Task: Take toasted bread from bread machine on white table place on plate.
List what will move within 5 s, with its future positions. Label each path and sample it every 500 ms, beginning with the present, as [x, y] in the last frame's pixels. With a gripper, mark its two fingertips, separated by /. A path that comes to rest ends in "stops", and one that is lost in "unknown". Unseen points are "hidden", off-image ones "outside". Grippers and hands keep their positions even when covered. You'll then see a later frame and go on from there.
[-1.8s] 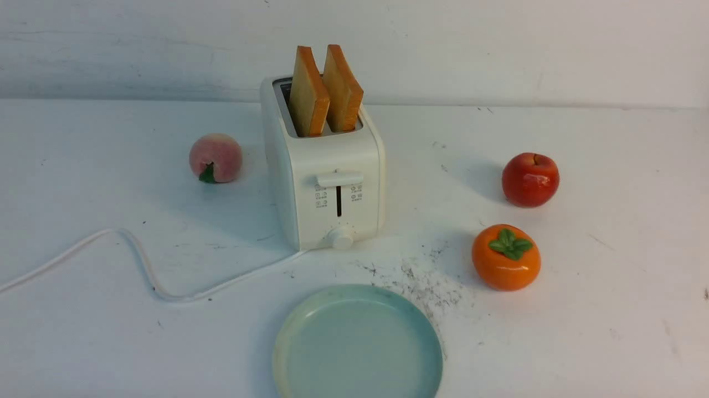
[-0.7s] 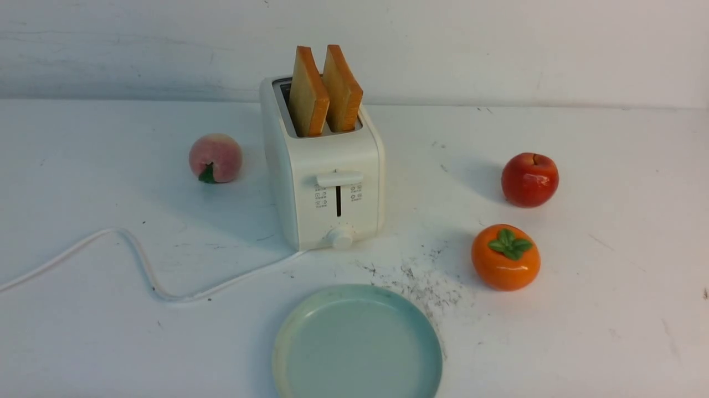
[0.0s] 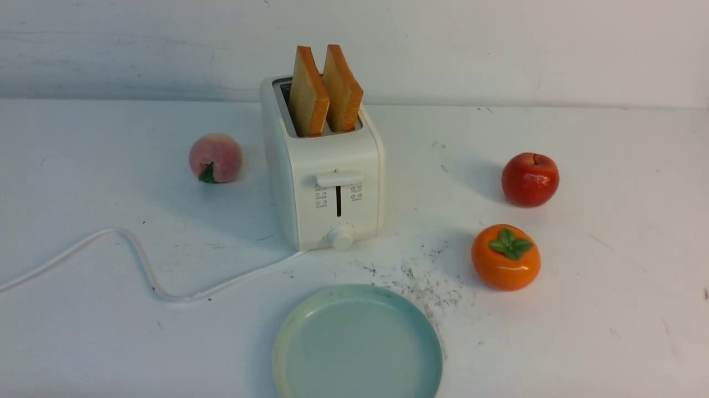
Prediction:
slice of toast: [342, 92] [342, 92] [342, 92] [342, 92] [342, 92] [342, 92] [342, 92] [344, 92] [357, 40] [484, 50] [454, 175]
robot's left gripper: outside outside/[37, 380] outside/[39, 379] [91, 349]/[91, 349] outside outside outside outside outside outside [167, 395]/[171, 391]
robot's right gripper: outside outside outside [668, 238]/[670, 239] [436, 144]/[437, 144] [355, 79]/[373, 78] [340, 81]/[375, 81] [344, 97]/[366, 97] [366, 33]/[374, 33] outside [440, 320]/[447, 319]

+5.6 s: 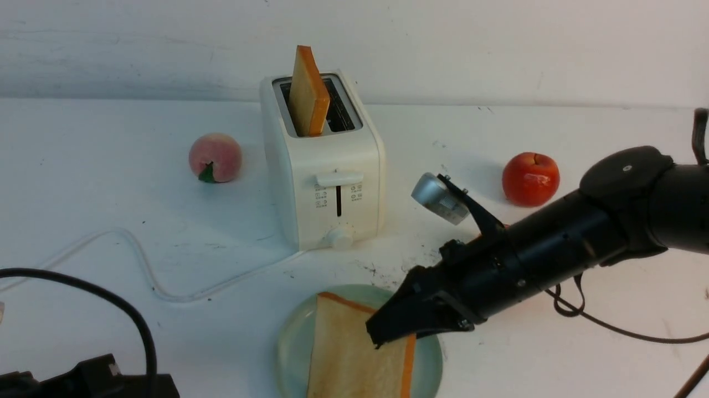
slice of toast: [361, 354] [373, 356] stops
slice of toast: [308, 95] [308, 95] [308, 95] [308, 95] [308, 95] [308, 95] [308, 95] [307, 95] [309, 63] [325, 42] [325, 139]
robot's left gripper: [167, 395]/[171, 391] [166, 396]/[171, 391] [168, 312]/[171, 309] [240, 163]/[240, 163] [298, 78]/[302, 77] [299, 82]/[342, 78] [307, 98]/[347, 98] [299, 102]/[327, 106] outside [342, 82]/[359, 82] [307, 295]/[320, 296]
robot's right gripper: [369, 332]/[386, 332] [381, 291]/[411, 277] [463, 165]/[490, 153] [668, 146]/[668, 146] outside outside outside outside outside outside outside

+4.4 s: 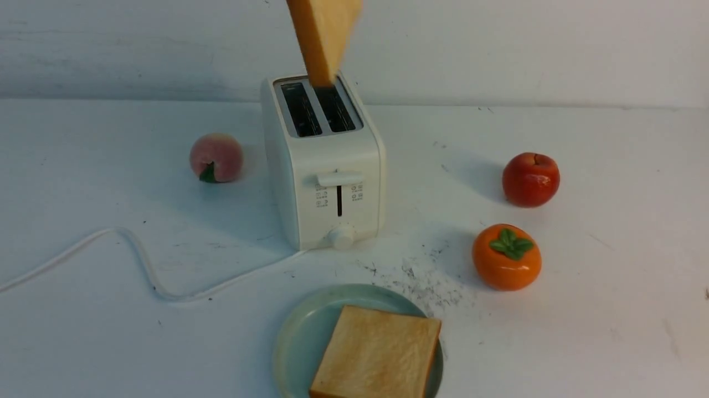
slice of toast: [325, 22] [325, 120] [325, 217] [325, 315] [329, 328] [336, 335] [350, 336] [360, 337] [365, 340] [370, 344] [372, 345]
robot's left gripper: outside [303, 300]/[317, 302] [328, 252]/[341, 254] [326, 279]/[338, 283] [334, 290]/[346, 294] [324, 310]/[364, 324] [314, 278]/[368, 294] [361, 278]/[418, 294] [405, 255]/[405, 255] [401, 258]/[401, 258] [389, 268]/[389, 268]

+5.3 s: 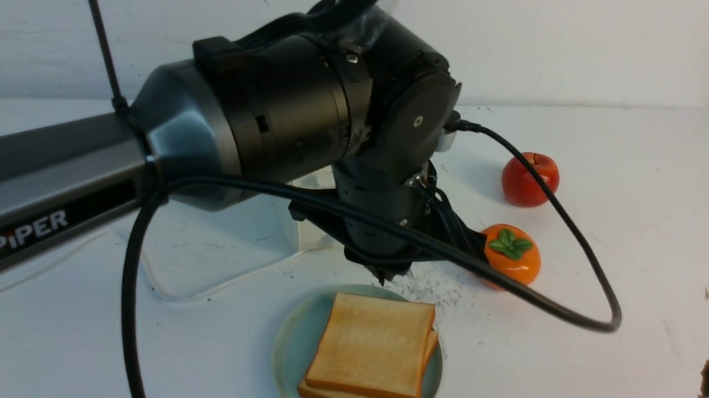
robot's left gripper: [388, 269]/[388, 269] [384, 272]/[384, 272] [402, 193]/[403, 194] [203, 22]/[205, 22] [24, 367]/[25, 368] outside outside [60, 340]/[66, 341] outside outside outside

